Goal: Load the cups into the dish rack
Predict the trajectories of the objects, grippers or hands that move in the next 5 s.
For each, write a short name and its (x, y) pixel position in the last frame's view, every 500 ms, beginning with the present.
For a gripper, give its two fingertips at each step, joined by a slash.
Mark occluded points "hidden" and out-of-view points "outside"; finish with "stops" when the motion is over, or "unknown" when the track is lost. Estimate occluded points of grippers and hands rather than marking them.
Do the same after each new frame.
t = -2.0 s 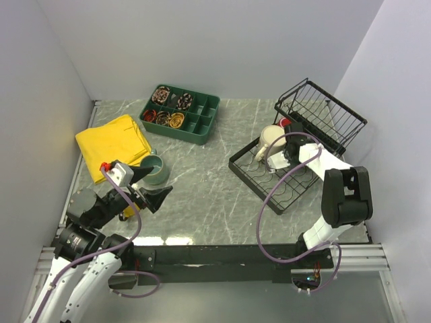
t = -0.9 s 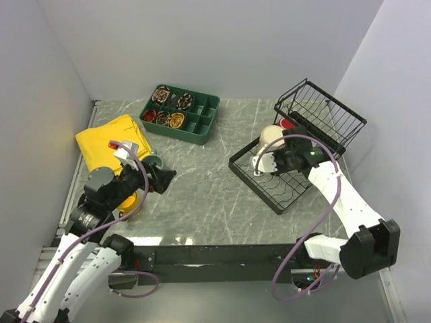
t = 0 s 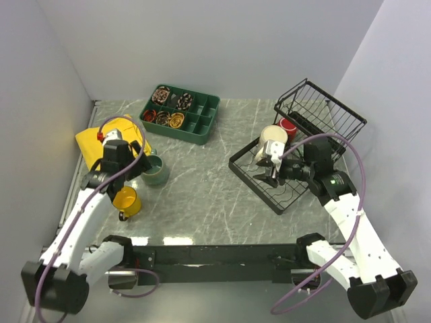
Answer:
large teal mug: (155, 169) (155, 169) (155, 169) (157, 169) (159, 170) (168, 166) (185, 156) (209, 154) (214, 153) (214, 151) (227, 131)
robot's left gripper: (130, 172)/(149, 162) (136, 176)/(149, 169) (139, 175)/(147, 171) (141, 173)/(146, 171) (146, 175)/(146, 175) (159, 163)/(160, 163) (169, 145)/(170, 146) (200, 139)/(201, 140) (206, 139)/(206, 140) (204, 132)/(213, 145) (183, 133)/(203, 155)
robot's right gripper: (253, 176)/(256, 165) (253, 178)/(256, 166) (254, 180)/(257, 167) (254, 181)/(257, 168) (254, 182)/(256, 168) (251, 181)/(253, 165) (238, 172)/(236, 165) (221, 165)/(221, 172) (220, 170)/(219, 175) (221, 171)/(221, 173) (232, 153)/(233, 155)

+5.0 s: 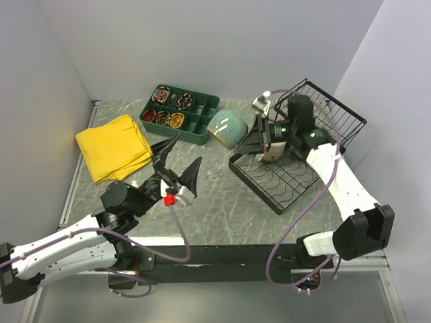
large teal mug: (228, 129) (250, 143) (271, 173) (264, 169) (259, 168) (261, 169) (262, 169) (263, 168) (268, 171) (271, 173) (273, 174)
robot's left gripper: (181, 134)/(202, 156) (166, 146)/(189, 164) (166, 160)/(189, 171) (204, 176)/(220, 178) (224, 166)/(237, 171) (224, 160)/(237, 173) (228, 167)/(240, 178) (223, 176)/(235, 186) (222, 178)/(234, 188) (222, 178)/(234, 188) (240, 167)/(249, 172)
robot's right gripper: (233, 151)/(233, 152) (262, 163)/(266, 161) (282, 181)/(286, 178) (273, 162)/(277, 159) (267, 166)/(270, 162) (269, 164)/(273, 161) (268, 166)/(272, 163) (268, 167)/(271, 164) (272, 170)/(275, 167) (277, 174)/(281, 171) (278, 177)/(282, 172)

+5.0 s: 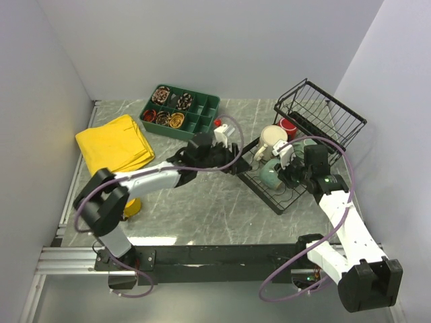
large teal mug: (273, 174) (274, 175) (275, 177) (277, 178) (280, 178) (287, 181) (289, 179) (290, 178) (290, 177) (296, 172) (302, 168)
robot's left gripper: (243, 165)/(251, 168) (256, 169)/(259, 169) (261, 167)/(267, 168) (259, 167)/(267, 170) (267, 168)/(275, 172) (278, 170)/(286, 175) (268, 164)/(281, 170) (220, 142)/(243, 148) (181, 158)/(203, 161) (174, 162)/(196, 163) (171, 165)/(192, 165)
robot's right gripper: (278, 177)/(282, 173) (279, 179)/(283, 175) (282, 181)/(285, 177) (284, 182)/(287, 178) (291, 190)/(296, 185) (289, 201)/(297, 192) (291, 193)/(301, 182) (284, 187)/(285, 185) (281, 185)/(282, 185) (289, 179)/(291, 178) (292, 178)/(294, 176)

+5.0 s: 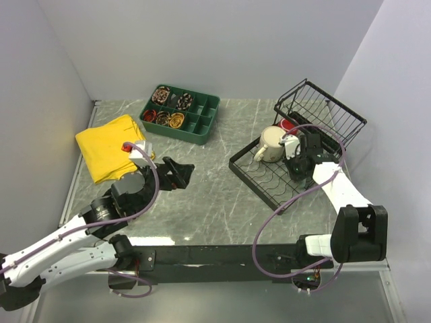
yellow mug with black handle: hidden hidden (127, 202) (127, 202) (127, 202) (131, 200) (137, 193) (185, 159) (213, 131) (225, 123) (228, 121)
robot's left gripper: (171, 165)/(193, 165) (167, 173)/(188, 170) (133, 186)/(154, 173) (127, 189)/(147, 176) (131, 193)/(147, 182) (135, 192)/(142, 187) (145, 183)/(146, 183) (192, 153)/(192, 153) (207, 120)/(206, 120) (220, 116)/(219, 115) (211, 110)/(211, 109)
robot's right gripper: (291, 178)/(293, 177) (285, 173)/(291, 169) (264, 176)/(274, 163) (261, 182)/(269, 168) (261, 181)/(269, 167) (262, 180)/(272, 166) (263, 181)/(271, 166) (257, 186)/(263, 168) (239, 160)/(245, 146) (232, 148)/(237, 141) (234, 155)/(239, 143)

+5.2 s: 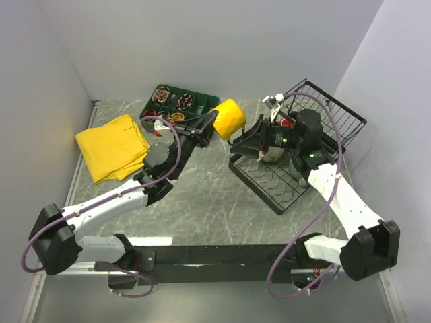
yellow mug with black handle: (229, 120) (235, 117) (233, 124) (252, 140) (266, 162) (270, 169) stops
robot's left gripper: (217, 112)/(216, 111) (223, 109)/(222, 108) (224, 117)/(216, 109) (207, 148)/(200, 133) (179, 168)/(184, 159) (177, 180)/(185, 170) (175, 181)/(182, 172) (174, 182)/(181, 173) (173, 182)/(180, 173) (172, 183)/(180, 174) (149, 161)/(168, 156)
robot's right gripper: (230, 149)/(233, 142) (228, 142)/(227, 140) (230, 147)/(230, 146) (250, 157)/(251, 155) (273, 181)/(275, 179) (280, 180)/(282, 178) (277, 183)/(279, 181) (277, 185)/(279, 183) (276, 186)/(280, 183) (276, 184)/(286, 175) (282, 166)/(305, 152)

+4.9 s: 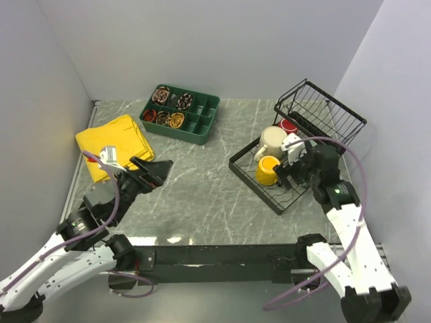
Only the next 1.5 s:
robot's left gripper: (156, 167)/(171, 161) (134, 160)/(156, 155) (124, 163)/(147, 158) (125, 163)/(148, 158)
robot's right gripper: (280, 174)/(299, 158) (302, 144)/(331, 140) (312, 139)/(343, 140) (316, 137)/(347, 140)

